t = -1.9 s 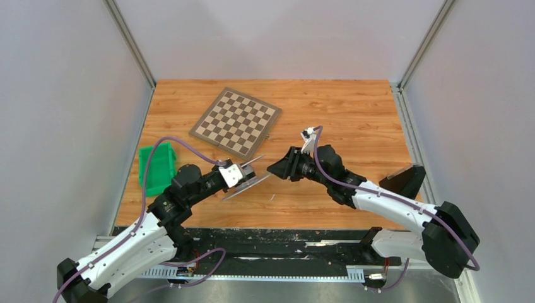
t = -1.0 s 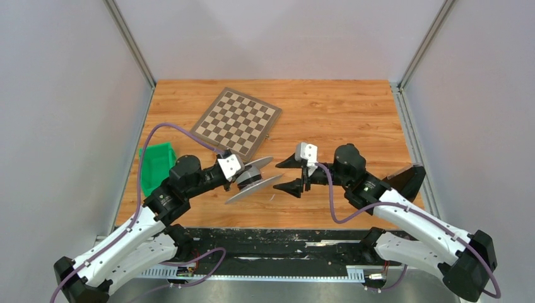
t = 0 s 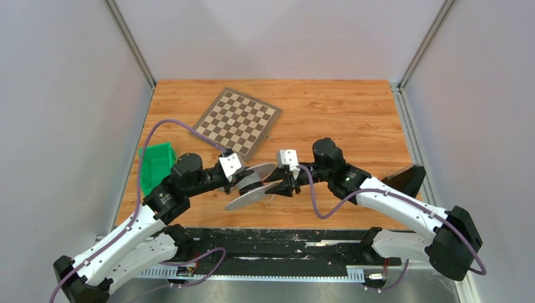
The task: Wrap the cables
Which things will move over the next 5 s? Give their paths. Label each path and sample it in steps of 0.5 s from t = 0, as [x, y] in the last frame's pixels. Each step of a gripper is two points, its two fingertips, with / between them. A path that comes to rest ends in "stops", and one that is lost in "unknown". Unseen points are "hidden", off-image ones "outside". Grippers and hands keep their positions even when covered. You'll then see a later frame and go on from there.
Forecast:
grey cable spool: [252, 186] [254, 188] [257, 186] [260, 184] [263, 181] [279, 178] [292, 166] [298, 161] [300, 173] [300, 188] [299, 195]
robot's left gripper: [253, 170]/[253, 170] [254, 171]/[254, 171] [251, 169]/[252, 171] [247, 168]/[249, 173] [241, 166]/[245, 174] [225, 152]/[236, 166] [218, 150]/[237, 171] [220, 152]/[238, 172] [236, 158]/[253, 164] [250, 178]/[254, 178] [260, 195]/[263, 195]
robot's right gripper: [265, 191]/[264, 182] [266, 190]/[266, 189] [269, 189]/[269, 188] [271, 188]/[271, 187] [274, 185]/[274, 184] [280, 176]/[280, 176] [291, 156]/[292, 155] [301, 145]/[301, 145] [310, 150]/[311, 150] [312, 174]/[312, 174] [313, 175]/[313, 176]

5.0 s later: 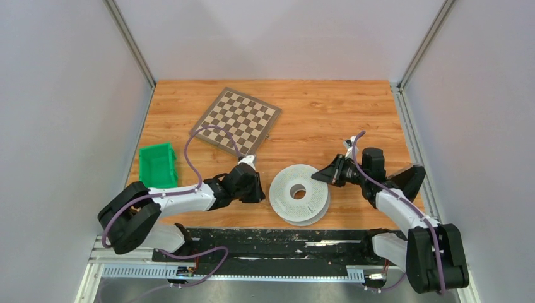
robot's left gripper: [261, 196]/[264, 196] [268, 201]/[272, 200] [277, 206]/[277, 206] [270, 203]/[270, 203] [257, 198]/[259, 197] [257, 199]/[265, 193] [268, 202]/[273, 194] [270, 198]/[271, 196] [271, 194]/[271, 194] [271, 190]/[271, 190] [271, 186]/[271, 186]

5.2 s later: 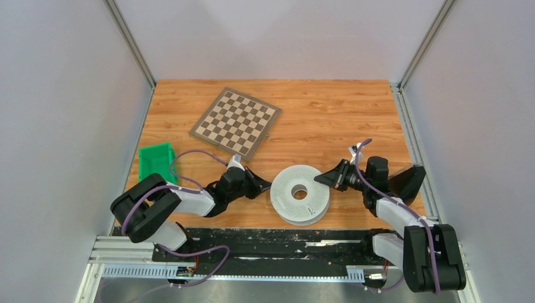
grey cable spool: [300, 195] [300, 195] [299, 198] [298, 199] [298, 200] [299, 201] [299, 196] [299, 180] [302, 161] [307, 151] [307, 151]
robot's left gripper: [271, 183]/[271, 183] [272, 181]/[272, 181] [279, 174]/[279, 174] [287, 169]/[287, 169] [294, 168]/[295, 169] [289, 166]/[293, 167] [274, 140]/[282, 141] [251, 141]/[261, 144] [230, 143]/[242, 147] [222, 149]/[235, 154] [209, 143]/[228, 149]
robot's right gripper: [315, 178]/[316, 178] [315, 178]/[315, 178] [314, 180]/[314, 180] [313, 181]/[314, 181] [313, 182]/[313, 182] [313, 182]/[313, 182] [312, 176]/[313, 176] [312, 159]/[313, 160] [316, 139]/[317, 140] [326, 131]/[333, 137] [330, 115]/[347, 120]

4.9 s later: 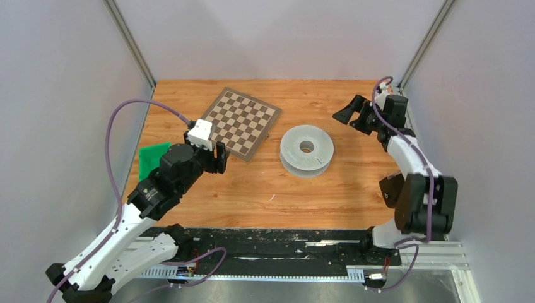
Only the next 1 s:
robot's left gripper: [211, 144]/[229, 150] [202, 146]/[225, 155] [199, 158]/[220, 167]
robot's right gripper: [334, 115]/[349, 122] [329, 154]/[350, 152] [336, 170]/[357, 170]

